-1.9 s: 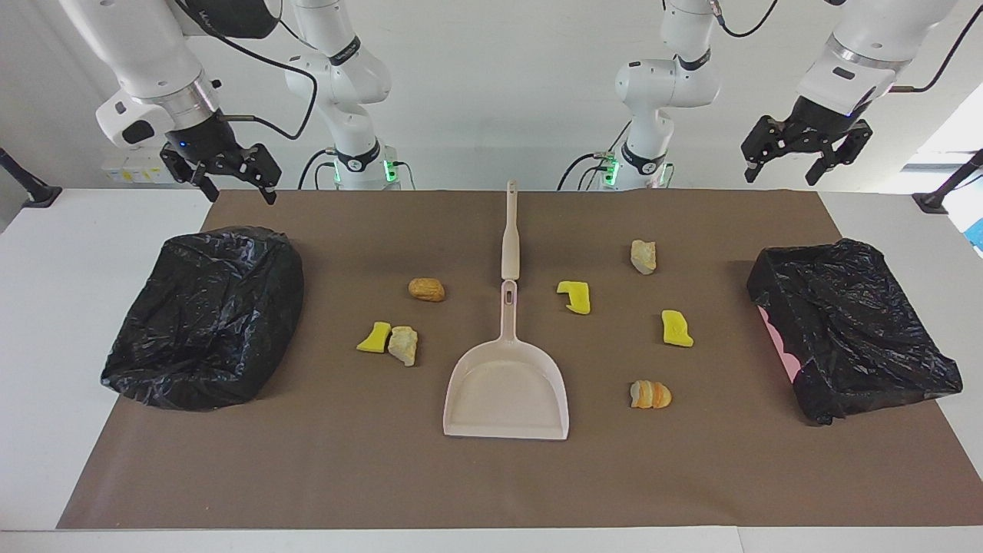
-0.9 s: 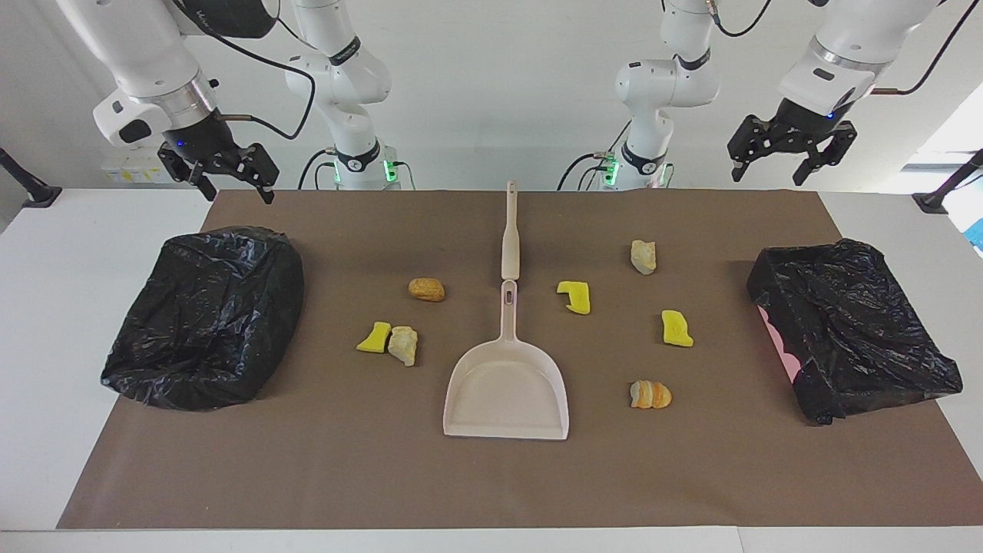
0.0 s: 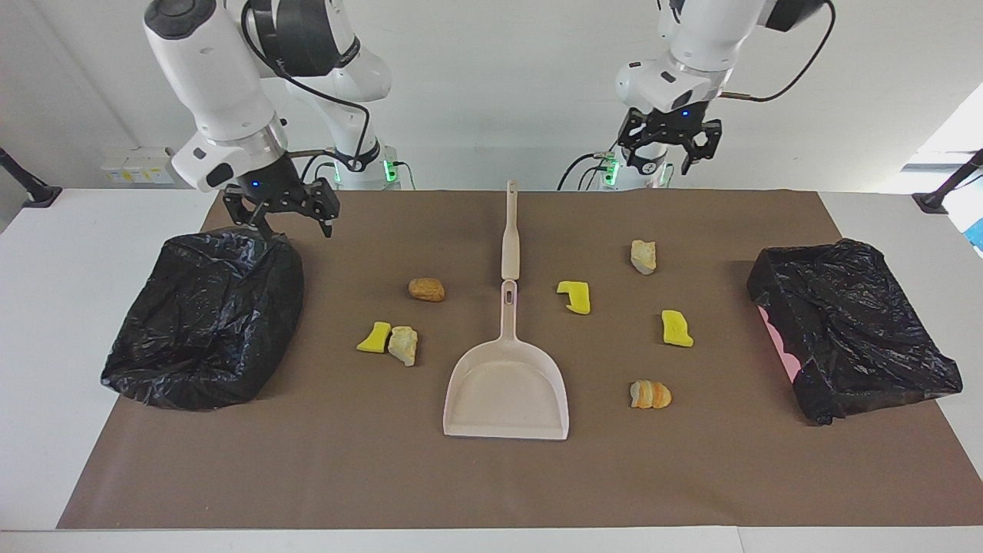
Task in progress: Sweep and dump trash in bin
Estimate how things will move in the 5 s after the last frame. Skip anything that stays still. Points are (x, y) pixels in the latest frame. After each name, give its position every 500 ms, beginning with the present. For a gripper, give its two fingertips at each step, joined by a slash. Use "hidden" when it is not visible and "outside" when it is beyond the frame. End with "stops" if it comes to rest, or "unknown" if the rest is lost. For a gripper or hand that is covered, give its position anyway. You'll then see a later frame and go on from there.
beige dustpan: (505, 373) (505, 373) (505, 373) (505, 373) (505, 373) (505, 373) (503, 374) (482, 378) (499, 357) (492, 324) (470, 294)
beige hand brush: (510, 235) (510, 235) (510, 235) hidden hidden hidden hidden (630, 287) (688, 307) (708, 313) (685, 309)
robot's left gripper: (590, 168)/(637, 175) (522, 172)/(562, 181) (503, 188)/(539, 194) (497, 202)/(530, 209) (502, 204)/(526, 209) (510, 208)/(520, 210) (539, 204)/(550, 205) (609, 232)/(621, 233) (684, 263)/(697, 264) (701, 264)/(714, 266) (683, 264)/(695, 266)
robot's right gripper: (302, 259)/(356, 255) (392, 302)/(441, 302) (451, 313)/(497, 316) (492, 321)/(536, 325) (493, 321)/(532, 325) (497, 316)/(522, 319) (498, 318)/(512, 320) (465, 315)/(481, 315) (442, 303)/(455, 296) (429, 288)/(436, 276) (420, 278)/(423, 266)

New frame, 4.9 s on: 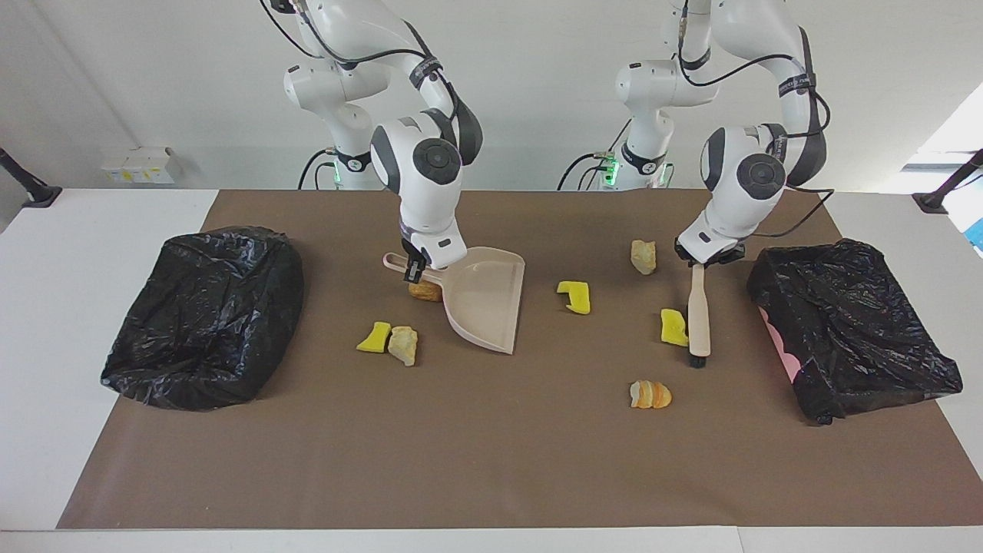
beige dustpan: (467, 296) (480, 288) (485, 287) stops
beige hand brush: (699, 313) (649, 299) (614, 288) (565, 273) (560, 263) (590, 259) (650, 247) (666, 234) (620, 255) (559, 269) (541, 268)
yellow sponge piece: (574, 296) (574, 296) (565, 291) (524, 280) (502, 275) (502, 275) (502, 275) (502, 275) (502, 275) (492, 294) (487, 310)
yellow sponge piece: (674, 327) (628, 311) (593, 298) (545, 285) (529, 281) (540, 282) (542, 283) (542, 283) (542, 283) (523, 305) (512, 321)
pale bread chunk: (644, 257) (644, 257) (644, 257) (644, 257) (644, 257) (644, 257) (644, 257) (644, 257) (602, 277) (541, 296) (519, 300)
robot's left gripper: (692, 266)/(703, 267) (644, 254)/(655, 256) (593, 234)/(603, 236) (541, 222)/(551, 224) (543, 218)/(553, 218) (602, 205)/(612, 202) (640, 191)/(649, 186) (626, 195)/(634, 190) (585, 226)/(594, 223) (532, 229)/(542, 229) (513, 222)/(524, 223)
robot's right gripper: (414, 281)/(419, 269) (434, 277)/(436, 265) (437, 284)/(439, 273) stops

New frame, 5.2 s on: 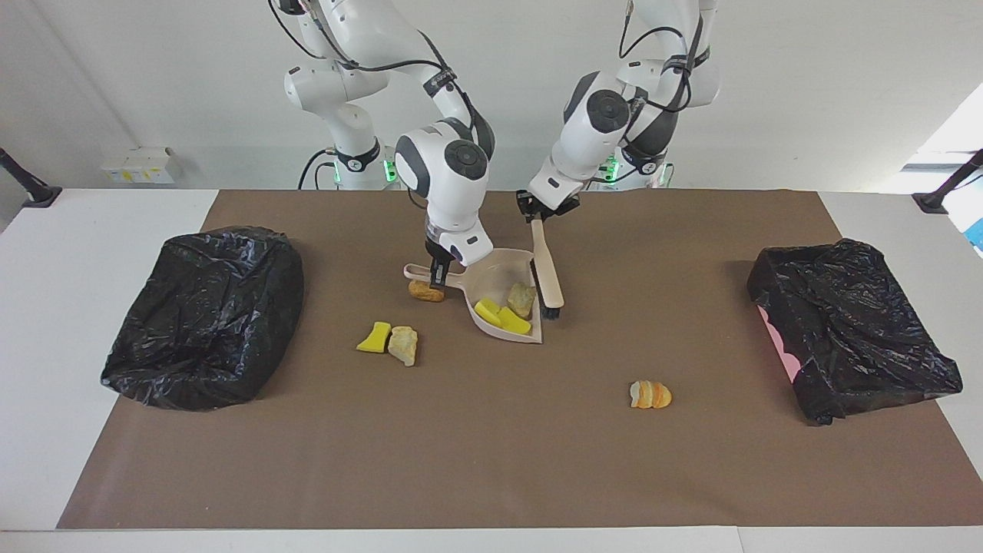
beige dustpan: (487, 292) (487, 292) (487, 298) (488, 300) (488, 300) (488, 301) (488, 301) (487, 302) (472, 303) (431, 302) (353, 293)
beige hand brush: (545, 269) (586, 284) (695, 368) (701, 385) (686, 378) (581, 315) (557, 290) (560, 285) (583, 280) (564, 267) (546, 239)
yellow sponge piece: (488, 312) (488, 312) (485, 316) (485, 316) (485, 316) (484, 318) (483, 317) (480, 315) (464, 314) (420, 316) (339, 309)
yellow sponge piece: (513, 321) (513, 321) (508, 327) (508, 327) (508, 327) (507, 330) (506, 330) (503, 329) (488, 329) (447, 330) (370, 322)
pale bread chunk: (521, 300) (521, 300) (521, 308) (521, 309) (521, 309) (521, 310) (498, 291) (485, 284) (468, 281) (426, 279) (346, 271)
striped croissant piece: (650, 395) (650, 395) (650, 395) (650, 395) (647, 393) (547, 338) (513, 311) (500, 304) (485, 302) (447, 300) (371, 292)
robot's left gripper: (532, 222)/(543, 222) (625, 258)/(637, 259) (697, 320)/(710, 322) (710, 331)/(723, 335) (671, 308)/(682, 313) (612, 273)/(621, 280) (580, 249)/(588, 256) (597, 240)/(606, 245) (590, 235)/(602, 237) (550, 217)/(560, 218) (525, 184)/(535, 184)
robot's right gripper: (435, 288)/(437, 277) (435, 288)/(437, 277) (434, 287)/(438, 276) (434, 287)/(438, 276) (434, 286)/(438, 276) (434, 287)/(438, 276) (434, 287)/(438, 276) (434, 286)/(438, 276) (412, 280)/(418, 269) (346, 285)/(352, 272) (260, 284)/(265, 270)

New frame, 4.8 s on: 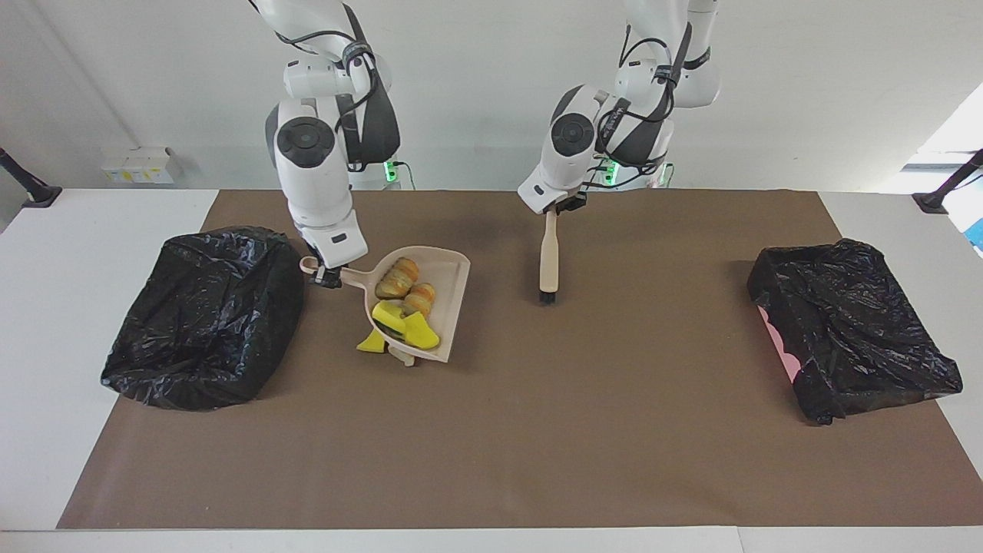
beige dustpan: (402, 301) (286, 282) (196, 270) (139, 264) (125, 260) (118, 249) (122, 251) (113, 239) (142, 246) (206, 263) (327, 300)
beige hand brush: (548, 255) (542, 218) stops
yellow sponge piece: (390, 316) (271, 300) (177, 285) (128, 281) (131, 281) (135, 271) (150, 273) (181, 288) (194, 295) stops
yellow sponge piece: (419, 330) (303, 311) (210, 298) (162, 294) (166, 292) (170, 282) (183, 285) (208, 304) (218, 312) stops
pale bread chunk: (396, 278) (280, 262) (192, 249) (145, 246) (153, 248) (194, 252) (210, 260) (210, 261) hidden hidden (209, 261)
striped croissant piece: (419, 300) (306, 282) (218, 271) (169, 268) (178, 270) (226, 277) (234, 282) (233, 283) (233, 283) hidden (233, 283)
robot's left gripper: (531, 195)/(541, 195) (528, 181)/(537, 180) (526, 181)/(535, 181) (525, 182)/(536, 181) (511, 184)/(545, 186) (545, 216)/(586, 220) (636, 234)/(686, 242) (712, 193)/(769, 202) (739, 180)/(797, 188) (748, 177)/(805, 184) (749, 176)/(808, 182)
robot's right gripper: (298, 287)/(304, 274) (208, 274)/(215, 261) (99, 256)/(108, 243) (39, 244)/(48, 231) (47, 261)/(50, 246) (21, 237)/(24, 223) (38, 226)/(41, 212) (18, 205)/(22, 192) (69, 227)/(74, 214) (166, 240)/(177, 229) (272, 244)/(287, 237)

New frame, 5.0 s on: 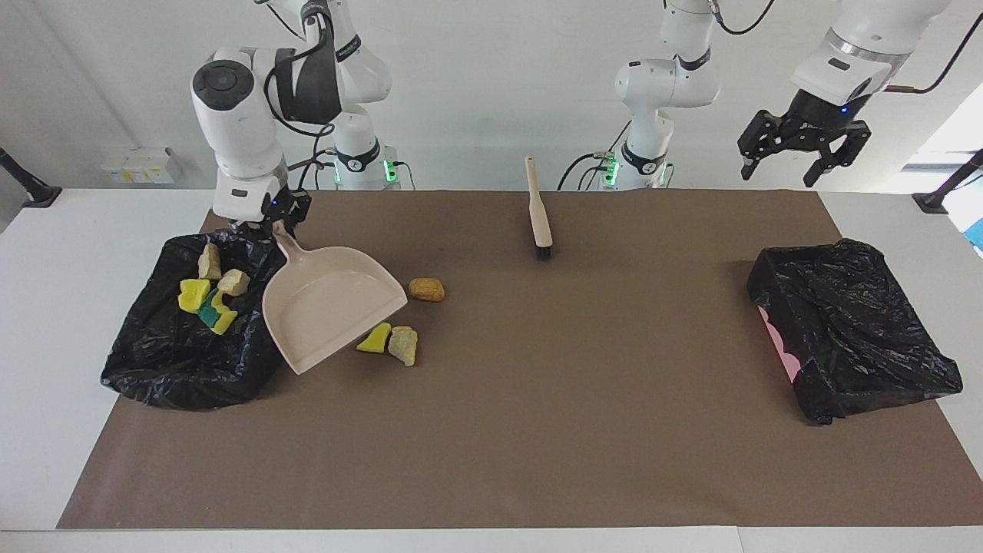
beige dustpan: (329, 301) (389, 327) (452, 351) (492, 357) (524, 362) stops
robot's left gripper: (749, 176)/(808, 182) (749, 172)/(806, 177) (752, 169)/(809, 174) (751, 169)/(808, 174) (750, 169)/(807, 174) (743, 172)/(801, 178) (670, 207)/(726, 217) (588, 246)/(639, 254) (525, 283)/(570, 284) (505, 303)/(547, 302) (507, 309)/(535, 308)
robot's right gripper: (274, 245)/(288, 237) (362, 268)/(377, 265) (437, 286)/(452, 285) (502, 300)/(516, 301) (507, 303)/(542, 303) (525, 260)/(565, 259) (523, 218)/(561, 217) (515, 187)/(550, 185) (515, 185)/(543, 184) (524, 186)/(535, 186) (522, 201)/(533, 202)

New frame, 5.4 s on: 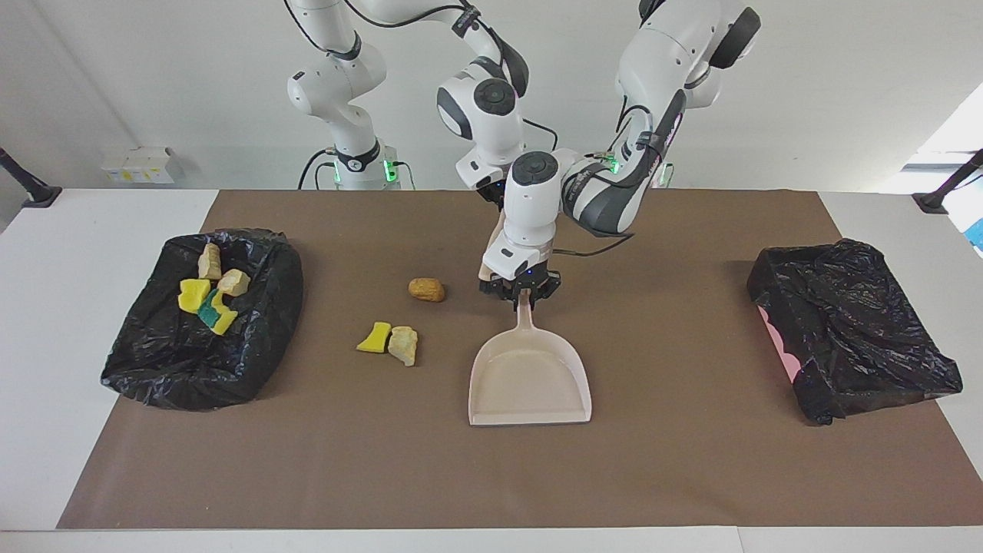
beige dustpan: (530, 363) (524, 361) (539, 336) (546, 317) (544, 309) (536, 306) (534, 306) (528, 304) stops
beige hand brush: (495, 243) (459, 256) (369, 302) (341, 317) (390, 315) (474, 302) (472, 295) (385, 280) (386, 267) (449, 269) (462, 277)
yellow sponge piece: (375, 338) (375, 338) (375, 338) (378, 337) (412, 330) (498, 313) (511, 316) (505, 315) (501, 310) (508, 312) (510, 307)
pale bread chunk: (402, 344) (402, 344) (402, 344) (403, 344) (434, 338) (525, 319) (540, 316) stops
brown bread roll: (427, 289) (427, 289) (427, 289) (427, 289) (427, 289) (427, 289) (427, 289) (427, 289) (429, 289) (475, 289) (508, 281)
robot's left gripper: (517, 309)/(531, 308) (552, 293)/(565, 297) (585, 281)/(595, 290) (598, 281)/(603, 292) (587, 278)/(591, 288) (586, 276)/(592, 286) (586, 276)/(592, 286) (578, 272)/(584, 281) stops
robot's right gripper: (496, 211)/(506, 214) (443, 232)/(453, 235) (372, 260)/(383, 261) (345, 275)/(357, 275) (406, 277)/(417, 276) (463, 262)/(474, 259) (458, 255)/(469, 253) (380, 234)/(392, 234) (384, 223)/(395, 223) (436, 228)/(447, 228) (461, 233)/(472, 231)

